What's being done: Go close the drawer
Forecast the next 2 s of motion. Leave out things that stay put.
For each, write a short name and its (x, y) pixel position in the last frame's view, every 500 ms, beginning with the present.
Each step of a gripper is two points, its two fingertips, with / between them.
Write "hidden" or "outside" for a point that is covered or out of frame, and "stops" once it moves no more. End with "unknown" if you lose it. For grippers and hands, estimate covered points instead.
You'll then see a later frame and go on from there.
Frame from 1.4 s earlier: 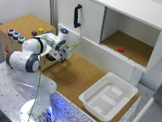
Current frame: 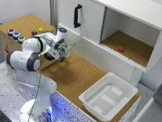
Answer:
wooden drawer with black handle: (45, 54) (42, 52) (39, 50) (37, 49) (34, 47)
gripper: (60, 55)/(59, 54) (58, 53)/(56, 51) (54, 50)/(53, 49) (51, 48)/(49, 47) (50, 48)/(46, 45)

